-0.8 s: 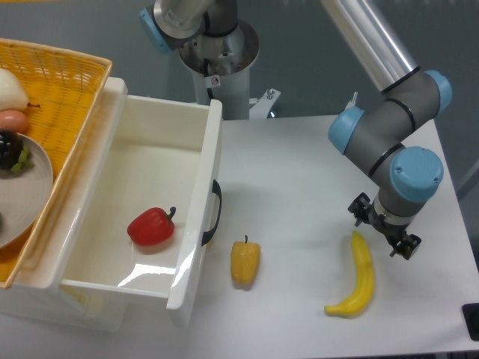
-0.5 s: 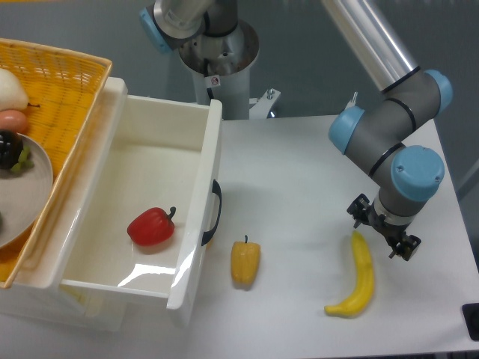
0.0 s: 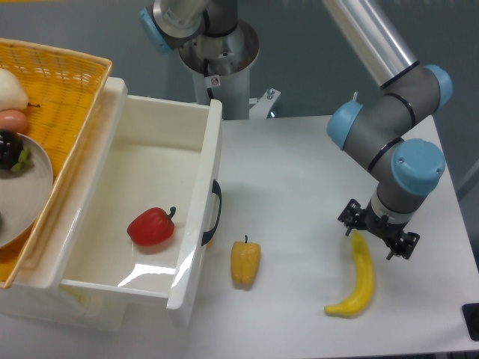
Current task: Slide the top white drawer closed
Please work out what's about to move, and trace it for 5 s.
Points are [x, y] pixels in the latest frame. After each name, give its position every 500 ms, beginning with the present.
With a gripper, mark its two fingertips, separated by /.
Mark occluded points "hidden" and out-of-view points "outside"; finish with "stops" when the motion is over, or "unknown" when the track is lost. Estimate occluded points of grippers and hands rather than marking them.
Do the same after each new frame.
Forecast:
top white drawer: [141, 203] [141, 203] [141, 203] [141, 203] [139, 203] [136, 202] [126, 202] [109, 200] [90, 197] [73, 195] [59, 193]
red bell pepper: [151, 227] [151, 227] [151, 227] [151, 227] [149, 226] [146, 226] [136, 225] [121, 223] [103, 220] [87, 218] hidden
gripper: [389, 253]/[352, 231] [369, 231]/[330, 221] [301, 227]/[282, 224] [259, 224]/[251, 222] [236, 224]/[229, 222] [225, 224]/[218, 221] [211, 223]/[204, 221] [195, 220]/[188, 217] [178, 216]/[171, 212] [162, 212]/[155, 208] [148, 211]/[141, 207]

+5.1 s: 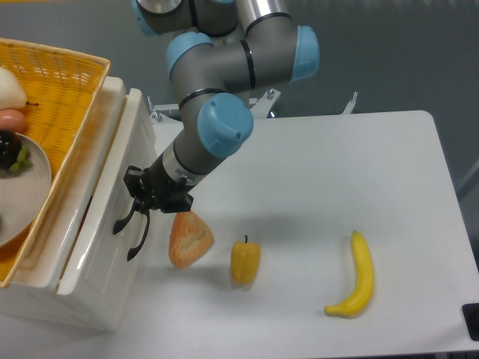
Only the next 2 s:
top white drawer: [55, 192] [43, 191] stops
gripper: [145, 210]/[137, 207] [131, 208]/[123, 205] [164, 215]/[146, 207] [269, 215]/[227, 204] [353, 203]/[310, 190]

